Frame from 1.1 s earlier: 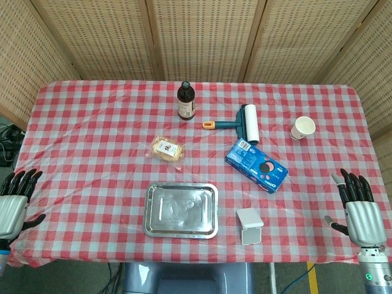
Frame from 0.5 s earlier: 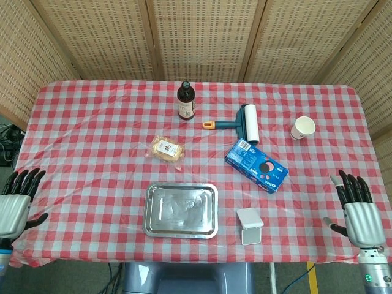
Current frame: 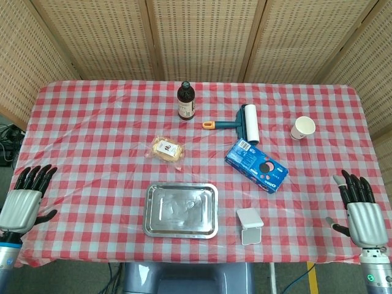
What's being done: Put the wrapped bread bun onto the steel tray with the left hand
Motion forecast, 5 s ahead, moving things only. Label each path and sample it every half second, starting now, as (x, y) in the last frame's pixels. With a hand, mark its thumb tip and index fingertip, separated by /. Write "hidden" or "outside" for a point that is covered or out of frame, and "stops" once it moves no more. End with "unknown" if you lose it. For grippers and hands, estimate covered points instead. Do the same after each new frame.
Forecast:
wrapped bread bun: (167, 150) (167, 150) (167, 150) (167, 150) (167, 150) (168, 151) (170, 160) (162, 192) (170, 209) (174, 215) (174, 215)
left robot hand: (56, 211)/(57, 168) (100, 179)/(111, 140) (139, 169)/(156, 135) (161, 166)/(178, 134) (168, 162)/(183, 133) (169, 163)/(181, 141) (171, 170)/(182, 149) (160, 200)/(175, 181) (162, 217)/(182, 193) (163, 216)/(189, 181) (102, 199)/(115, 160)
right robot hand: (327, 219)/(334, 176) (322, 219)/(325, 177) (319, 218)/(323, 176) (321, 216)/(328, 173) (325, 213)/(333, 170) (325, 212)/(334, 169) (323, 212)/(332, 169) (321, 213)/(330, 170) (321, 215)/(330, 172) (322, 216)/(331, 173) (320, 219)/(324, 175)

